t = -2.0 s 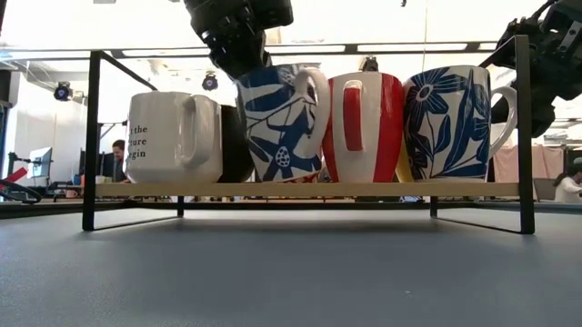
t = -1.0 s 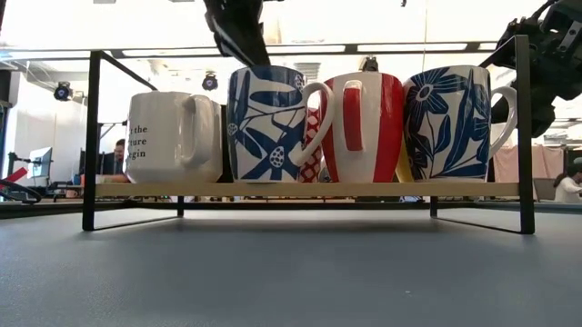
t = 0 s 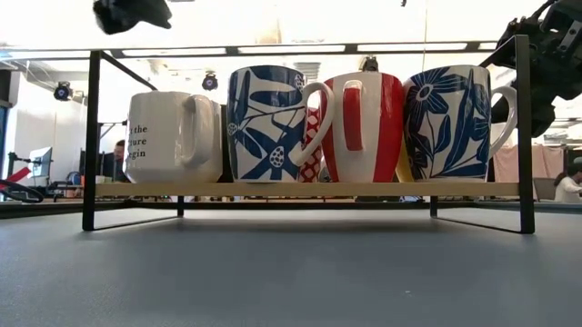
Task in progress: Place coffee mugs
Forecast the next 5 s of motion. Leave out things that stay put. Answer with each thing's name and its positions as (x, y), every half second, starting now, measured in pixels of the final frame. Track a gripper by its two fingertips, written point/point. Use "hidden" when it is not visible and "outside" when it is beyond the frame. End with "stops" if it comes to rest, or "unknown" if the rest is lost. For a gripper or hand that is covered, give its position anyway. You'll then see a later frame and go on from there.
robot's left gripper: (174, 27)/(175, 21) (170, 41)/(170, 33) (179, 35)/(179, 28) (172, 64)/(173, 58) (172, 61)/(173, 55) (157, 47)/(157, 40) (151, 64)/(151, 58) (150, 88)/(152, 84) (151, 94)/(153, 90) stops
robot's right gripper: (489, 115)/(487, 120) (489, 115)/(487, 120) (489, 115)/(487, 120) (489, 115)/(487, 120) (489, 115)/(487, 120) (489, 115)/(487, 120) (489, 115)/(487, 120) (489, 115)/(487, 119) (489, 115)/(487, 120) (490, 112)/(487, 117) (483, 91)/(481, 97)

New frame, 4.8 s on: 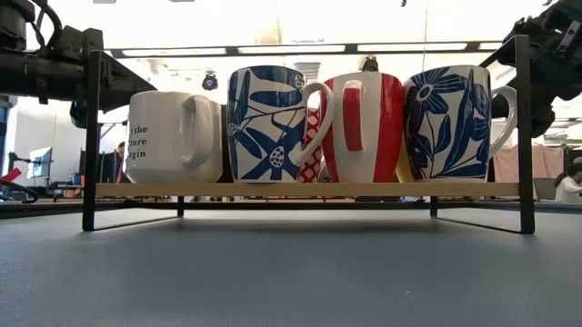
robot's right gripper: (488, 109)/(487, 114) (468, 65)/(467, 71) (465, 45)/(464, 51) (467, 40)/(465, 44) stops

